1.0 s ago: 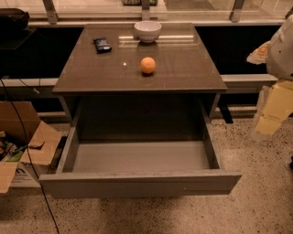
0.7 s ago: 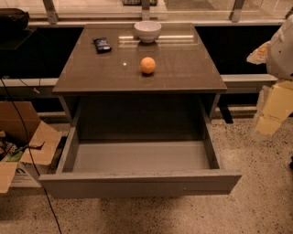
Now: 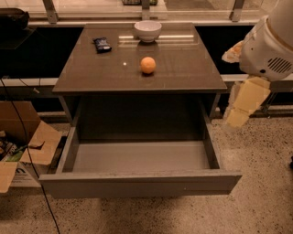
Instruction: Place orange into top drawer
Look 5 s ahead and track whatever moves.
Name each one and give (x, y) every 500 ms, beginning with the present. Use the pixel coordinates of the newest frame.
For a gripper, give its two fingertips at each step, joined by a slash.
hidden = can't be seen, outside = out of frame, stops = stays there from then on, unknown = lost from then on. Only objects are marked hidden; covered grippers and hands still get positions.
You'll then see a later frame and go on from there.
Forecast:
robot gripper with yellow fingers: (230, 128)/(223, 58) (200, 120)/(199, 56) (180, 106)/(181, 54) (174, 103)/(177, 52) (158, 97)/(166, 48) (147, 91)/(158, 45) (137, 85)/(150, 43) (133, 83)/(145, 45) (132, 81)/(144, 48) (135, 81)/(146, 51) (137, 78)/(146, 55)

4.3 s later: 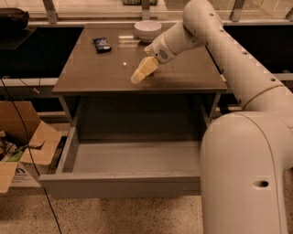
orange: hidden hidden hidden (145, 68) (140, 74) (136, 80) (134, 93) (133, 111) (133, 128) (133, 133) (136, 140)
robot gripper with yellow fingers: (134, 81)/(146, 49) (136, 79)/(146, 53) (139, 76)/(146, 57) (139, 77)/(144, 62) (136, 84)/(138, 67) (133, 92)/(132, 72) (131, 105)/(130, 85) (129, 122)/(129, 103) (128, 139)/(128, 121) (129, 143)/(129, 125) (132, 150)/(132, 133)

